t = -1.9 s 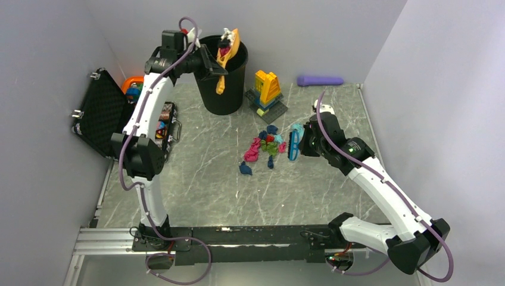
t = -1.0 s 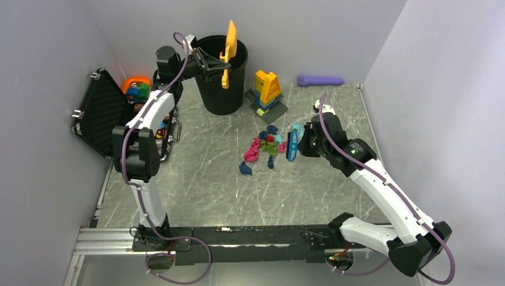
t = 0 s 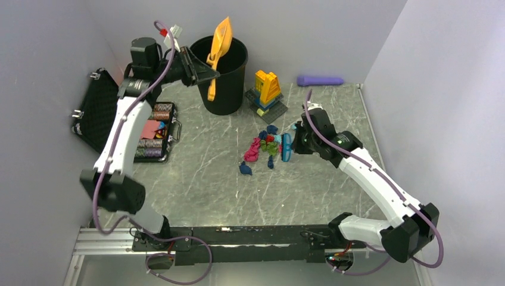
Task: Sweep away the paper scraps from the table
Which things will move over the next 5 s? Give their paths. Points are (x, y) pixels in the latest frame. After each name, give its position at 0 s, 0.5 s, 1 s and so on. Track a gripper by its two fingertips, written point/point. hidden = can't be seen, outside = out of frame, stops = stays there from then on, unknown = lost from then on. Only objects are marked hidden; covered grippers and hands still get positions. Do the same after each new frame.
orange slotted scoop: (219, 51) (195, 114) (196, 142) (216, 153) (230, 170) (242, 186) (247, 186) (248, 186) (245, 186) (245, 183) (245, 180)
blue hand brush: (287, 147) (249, 160) (257, 156) (268, 136) (258, 125) (269, 135) (294, 116) (307, 112) (299, 121) (283, 133) (267, 144)
pink paper scrap: (251, 156) (252, 157) (265, 157) (264, 156) (265, 155) (267, 156) (265, 156) (265, 156) (265, 156) hidden hidden
pink paper scrap: (256, 145) hidden (258, 141) (255, 144) (257, 144) (265, 150) (266, 145) (266, 145) (266, 145) (264, 146) (262, 147)
green paper scrap: (271, 149) (271, 149) (274, 150) (274, 149) (274, 149) (278, 149) (280, 150) (280, 150) (280, 150) (275, 154) (269, 159)
light blue paper scrap: (278, 139) hidden hidden (279, 139) (280, 139) (283, 139) (284, 138) (284, 137) (284, 137) (277, 145) (269, 153)
light blue paper scrap: (298, 129) hidden hidden (298, 129) (298, 129) (298, 129) (298, 129) (298, 129) (298, 130) (286, 140) (274, 150)
dark blue paper scrap: (245, 168) (246, 170) (260, 168) (263, 167) (263, 167) (263, 167) (263, 167) (263, 167) (263, 167) (260, 168) (257, 169)
dark blue paper scrap: (271, 162) (271, 162) (271, 162) (277, 163) (277, 163) (277, 164) (278, 165) (278, 165) (278, 165) (279, 168) (279, 171)
dark blue paper scrap: (263, 135) hidden (263, 135) (263, 135) (263, 135) (267, 137) (269, 135) (269, 135) (269, 135) (259, 137) (249, 138)
dark blue paper scrap: (272, 130) hidden hidden (272, 130) (272, 130) (274, 130) (275, 130) (275, 130) (275, 130) (266, 134) (256, 138)
robot's left gripper: (218, 75)/(219, 74) (190, 142)/(193, 142) (191, 160)/(193, 160) (208, 171)/(211, 171) (218, 184)/(221, 185) (227, 197)/(229, 199) (232, 198)/(235, 200) (233, 198)/(235, 199) (229, 195)/(231, 196) (228, 192)/(230, 193) (228, 187)/(230, 188)
robot's right gripper: (292, 146)/(294, 146) (246, 152)/(247, 152) (263, 150)/(264, 150) (277, 131)/(278, 131) (266, 124)/(266, 124) (276, 133)/(277, 133) (298, 116)/(299, 116) (308, 108)/(309, 108) (299, 121)/(299, 121) (280, 132)/(281, 131) (268, 143)/(268, 142)

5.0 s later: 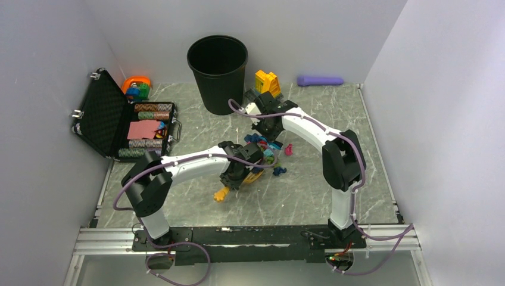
orange slotted scoop: (245, 180) (244, 179) (243, 177) (243, 169) (242, 161) (242, 140) (243, 114) (239, 80) (229, 60) stops
blue hand brush: (267, 144) (263, 152) (260, 157) (263, 151) (269, 141) (285, 135) (295, 132) (294, 134) stops
pink paper scrap: (262, 147) hidden hidden hidden hidden hidden hidden (238, 63) (222, 53) (215, 58) hidden
green paper scrap: (269, 159) (268, 168) (268, 175) stops
small green paper scrap: (267, 153) hidden hidden hidden hidden hidden hidden (241, 55) (227, 42) hidden hidden
red paper scrap: (264, 145) hidden hidden hidden hidden hidden hidden (243, 59) (230, 46) hidden hidden
light blue paper scrap: (269, 152) (264, 161) (260, 167) (259, 162) (258, 153) (256, 133) (254, 107) (247, 74) (232, 52) (222, 57) hidden
light blue paper scrap: (274, 149) (268, 159) (265, 165) (263, 158) (261, 150) (260, 129) (258, 103) (253, 67) (237, 42) (224, 48) hidden
dark blue paper scrap: (257, 169) (255, 171) (253, 172) hidden hidden hidden hidden (239, 72) (227, 58) (220, 64) hidden
dark blue paper scrap: (249, 138) hidden (234, 145) stops
dark blue paper scrap: (256, 138) hidden (241, 146) hidden hidden hidden (242, 148) stops
robot's left gripper: (228, 187)/(231, 189) (229, 184)/(231, 186) (228, 184)/(230, 186) (230, 177)/(232, 179) (229, 175)/(231, 176) (228, 161)/(230, 162) (228, 131)/(230, 133) (226, 96)/(229, 97) (224, 77)/(226, 77) (228, 79)/(228, 77) (227, 69)/(227, 67)
robot's right gripper: (268, 142)/(269, 141) (260, 152)/(261, 152) (259, 154)/(259, 153) (266, 146)/(267, 145) (275, 137)/(276, 136) (298, 129)/(300, 129) (301, 133)/(302, 133) (300, 136)/(301, 136) stops

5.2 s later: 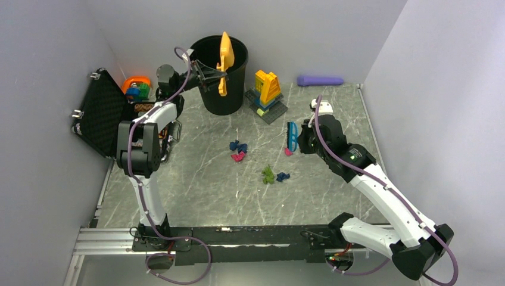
orange slotted scoop: (226, 59) (216, 69) (201, 86) (183, 122) (186, 129) (189, 129) (189, 130) (196, 134) (224, 150) (232, 173) (238, 194)
blue hand brush: (293, 137) (274, 136) (248, 136) (238, 140) (260, 144) (263, 148) (241, 151) (274, 150) (297, 143) (310, 151) (318, 160)
pink paper scrap: (238, 157) (238, 157) (238, 157) (238, 157) (238, 157) (239, 157) (241, 157) (278, 153) (294, 150) stops
small pink paper scrap: (289, 150) (289, 150) (289, 150) (289, 150) (289, 150) (289, 150) (289, 150) (289, 150) (298, 151) (301, 149) (305, 147)
dark blue paper scrap: (234, 145) (234, 145) (234, 145) (242, 148) (263, 154) (276, 158) (276, 158) (284, 161) (289, 165) stops
dark blue paper scrap: (242, 148) (242, 148) (242, 148) (249, 150) (269, 156) (282, 162) (282, 162) (289, 165) (305, 159) stops
robot's left gripper: (228, 77)/(227, 75) (224, 73)/(224, 71) (199, 113)/(201, 113) (178, 146)/(181, 146) (182, 149)/(185, 148) (184, 149)/(187, 149) (184, 150)/(187, 150) (190, 153)/(193, 153) (211, 167)/(214, 168) (221, 187)/(223, 189) (219, 200)/(221, 202)
robot's right gripper: (299, 139)/(300, 139) (290, 138)/(291, 138) (253, 134)/(254, 135) (240, 138)/(241, 139) (277, 144)/(278, 144) (260, 143)/(261, 143) (244, 144)/(245, 144) (278, 142)/(279, 143) (302, 133)/(303, 133) (316, 137)/(317, 137) (319, 154)/(320, 154)

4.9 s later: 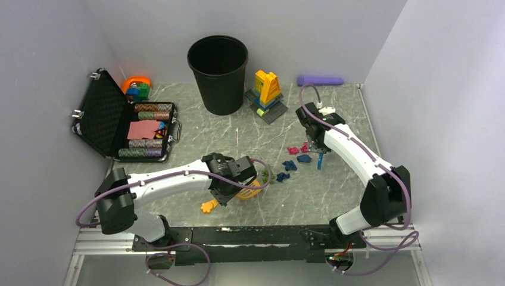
orange slotted scoop: (238, 194) (235, 198) (241, 195) (245, 194) (247, 193) (248, 191) (246, 191) (246, 190) (247, 190) (247, 193) (246, 194)
blue hand brush: (320, 160) (299, 162) (307, 153) (311, 145) (293, 153) (279, 163) (271, 167) (271, 162) (287, 164) (293, 176) (281, 182)
pink paper scrap: (293, 150) hidden (286, 147) (286, 147) (279, 153) (274, 166) (263, 178) (259, 180) hidden hidden hidden
small pink paper scrap: (305, 147) (305, 147) (305, 147) (303, 147) (287, 156) (277, 167) hidden hidden (271, 175) (272, 175) hidden
green paper scrap: (268, 175) (268, 175) (268, 175) (268, 175) (269, 178) (268, 179) (258, 186) (255, 187) (256, 186) (256, 190) (255, 192)
dark blue paper scrap: (282, 176) (282, 176) (282, 176) (282, 176) (282, 176) (282, 181) (282, 185) (282, 186) (282, 186) (281, 187) (274, 189)
dark blue paper scrap: (290, 165) (289, 165) (288, 165) (289, 165) (284, 169) (281, 176) (275, 183) (273, 185) (274, 184) (273, 184) (268, 186)
dark blue paper scrap: (304, 159) (297, 160) (288, 158) (286, 156) (281, 163) (281, 168) (272, 176) hidden hidden hidden hidden
robot's left gripper: (220, 200)/(222, 202) (217, 202)/(219, 205) (224, 200)/(225, 202) (227, 198)/(229, 201) (230, 198)/(232, 201) (231, 195)/(233, 197) (228, 195)/(230, 197) (229, 194)/(231, 196) (230, 194)/(231, 196) (228, 199)/(230, 201) (228, 200)/(230, 202)
robot's right gripper: (321, 151)/(322, 151) (295, 156)/(296, 155) (302, 145)/(303, 145) (308, 134)/(309, 134) (288, 147)/(289, 146) (275, 161)/(276, 161) (267, 165)/(267, 164) (268, 160)/(268, 160) (296, 154)/(298, 154) (297, 175)/(299, 175) (275, 173)/(276, 172)

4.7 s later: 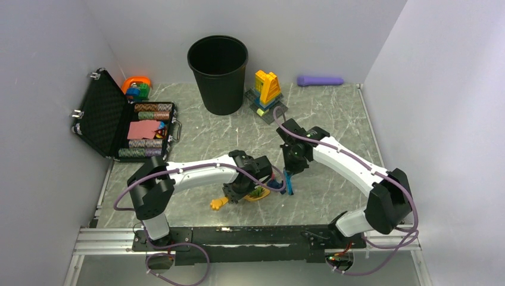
orange slotted scoop: (247, 194) (246, 194) (245, 195) (248, 193) (248, 186) (246, 168) (246, 109) (236, 74) (232, 58) (227, 67) (229, 115)
blue hand brush: (288, 181) (274, 182) (271, 185) (276, 179) (290, 168) (299, 161) (295, 163) (293, 164) (292, 163) (291, 163) (286, 163)
green paper scrap: (256, 192) (254, 193) (254, 193) (257, 191) (255, 183) (253, 164) (250, 104) hidden hidden hidden hidden
dark blue paper scrap: (280, 188) (269, 189) (267, 191) (267, 187) (265, 178) (261, 158) (257, 98) (236, 64) (228, 54) hidden hidden
dark blue paper scrap: (273, 184) (263, 189) (260, 190) (262, 186) (261, 178) (258, 161) (255, 101) (234, 67) hidden hidden hidden
robot's left gripper: (228, 199)/(230, 202) (228, 200)/(230, 202) (229, 201)/(231, 203) (231, 200)/(233, 202) (231, 196)/(233, 198) (229, 183)/(231, 185) (230, 127)/(232, 129) (222, 84)/(224, 84) (234, 71)/(233, 69) (227, 77)/(227, 76) (230, 84)/(232, 84)
robot's right gripper: (289, 174)/(290, 174) (270, 174)/(271, 174) (273, 175)/(274, 175) (281, 172)/(282, 172) (304, 155)/(305, 155) (305, 157)/(306, 157) (302, 161)/(303, 161) (299, 160)/(300, 160) (300, 159)/(301, 159) (299, 159)/(300, 159) (293, 161)/(294, 161)

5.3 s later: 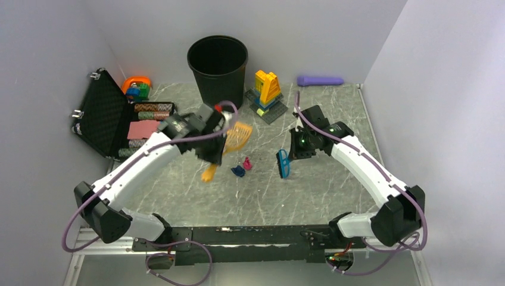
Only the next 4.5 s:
orange slotted scoop: (231, 146) (223, 186) (225, 194) (223, 192) (224, 189) (227, 181) (234, 150) (235, 100) (226, 66) (221, 58)
blue hand brush: (283, 164) (275, 155) (263, 148) (254, 154) (246, 165) (253, 158) (277, 139) (294, 134) stops
pink paper scrap: (247, 164) hidden hidden (248, 167) (242, 174) (240, 172) (248, 140) (244, 89) (235, 60) hidden
dark blue paper scrap: (238, 171) hidden hidden (240, 173) (236, 179) (235, 177) (238, 169) hidden (232, 66) hidden
robot's left gripper: (218, 162)/(220, 163) (198, 205)/(201, 207) (208, 203)/(211, 205) (206, 200)/(208, 202) (207, 198)/(209, 199) (209, 193)/(211, 195) (218, 172)/(220, 173) (229, 117)/(232, 118) (215, 78)/(216, 77) (224, 75)/(223, 73)
robot's right gripper: (290, 158)/(291, 158) (277, 151)/(278, 151) (265, 142)/(266, 142) (254, 146)/(255, 146) (242, 156)/(243, 155) (252, 152)/(252, 152) (290, 134)/(291, 134) (300, 133)/(301, 133) stops

